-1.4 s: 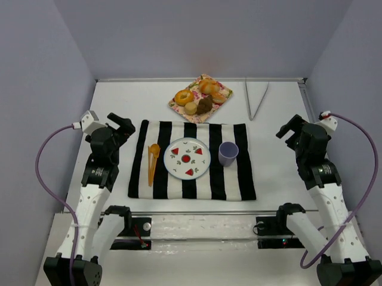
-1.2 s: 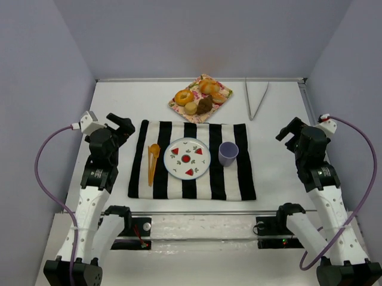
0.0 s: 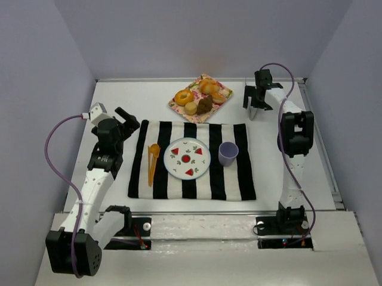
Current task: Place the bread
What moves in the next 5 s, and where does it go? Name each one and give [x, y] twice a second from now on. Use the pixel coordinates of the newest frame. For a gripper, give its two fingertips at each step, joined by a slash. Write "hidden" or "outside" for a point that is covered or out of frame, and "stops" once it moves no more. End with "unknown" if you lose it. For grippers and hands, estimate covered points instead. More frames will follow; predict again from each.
metal tongs: [255, 100] [255, 100] [258, 102] [245, 108] [224, 108] [213, 108] [210, 109] [204, 128] [202, 163] [201, 152] [202, 123]
brown croissant: [205, 105] [205, 105] [205, 105] [205, 105] [205, 105] [205, 105] [204, 106] [192, 122] [185, 161] [187, 160] [187, 160]
robot's right gripper: [248, 108]/[266, 109] [246, 102]/[262, 103] [257, 103]/[261, 103] [257, 106]/[262, 107] [218, 112]/[229, 114] [208, 110]/[220, 113] [209, 115]/[216, 117] [211, 111]/[218, 111] [204, 169]/[211, 165] [202, 162]/[213, 156] [200, 122]/[211, 119]

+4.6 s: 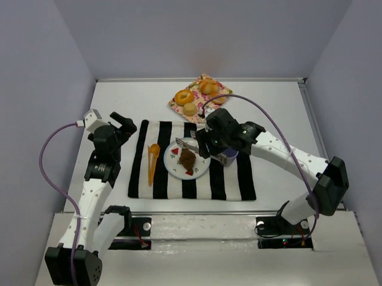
metal tongs: [201, 149] [202, 116] [201, 117] [203, 115] [190, 152] [195, 161] [195, 154] [242, 108] [256, 93] [254, 100] [254, 102]
small round yellow bun: [190, 109] [190, 109] [190, 109] [190, 106] [166, 143] [171, 155] stops
robot's left gripper: [115, 132]/[130, 119] [113, 133]/[129, 120] [112, 135]/[127, 121] [112, 135]/[127, 121] [111, 134]/[126, 121] [112, 135]/[127, 122] [112, 135]/[127, 122] [111, 136]/[126, 122] [108, 137]/[123, 123] [107, 137]/[122, 123] [111, 135]/[125, 121]
robot's right gripper: [200, 153]/[211, 148] [200, 120]/[212, 117] [197, 121]/[209, 119] [202, 121]/[206, 120] [189, 156]/[193, 152] [195, 170]/[205, 164] [195, 164]/[205, 159] [225, 112]/[235, 112] [250, 93]/[262, 95] [248, 103]/[265, 105] [264, 95]/[283, 103]

